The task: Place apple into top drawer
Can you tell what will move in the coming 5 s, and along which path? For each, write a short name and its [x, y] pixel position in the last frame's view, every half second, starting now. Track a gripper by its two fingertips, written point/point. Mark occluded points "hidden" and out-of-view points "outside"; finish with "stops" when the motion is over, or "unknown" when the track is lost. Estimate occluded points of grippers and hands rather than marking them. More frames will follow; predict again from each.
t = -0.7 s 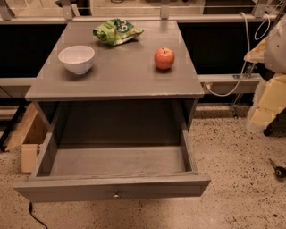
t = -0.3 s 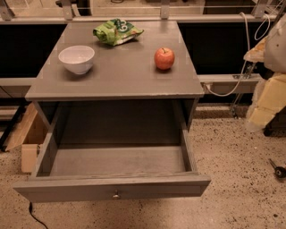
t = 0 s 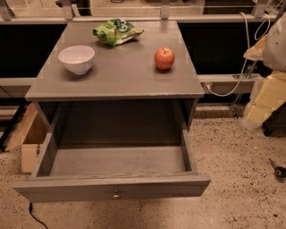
red apple: [164, 59] [164, 59] [164, 59] [164, 59] [164, 59] [164, 59] [164, 59] [164, 59] [161, 59] [158, 59] [158, 58]
robot gripper: [247, 126]/[246, 114] [221, 102]/[220, 93] [210, 93]/[209, 86] [203, 86]/[203, 79] [186, 72]/[188, 65] [170, 65]/[175, 57] [161, 64]/[167, 54] [152, 63]/[160, 52] [149, 63]/[156, 52] stops

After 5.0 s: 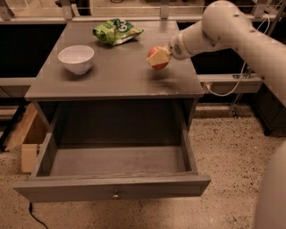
red apple: [158, 58] [171, 50] [167, 57] [156, 71] [144, 85] [136, 104] [134, 113] [135, 131] [135, 138] [135, 141] [135, 142]
robot gripper: [150, 62]/[156, 51] [161, 57]/[168, 42] [158, 66]/[165, 49] [147, 81]/[154, 63] [136, 97]/[143, 78] [127, 115]/[134, 96] [125, 124]/[132, 105] [126, 140]/[134, 123] [127, 146]/[134, 131] [127, 148]/[135, 133] [127, 150]/[136, 132]

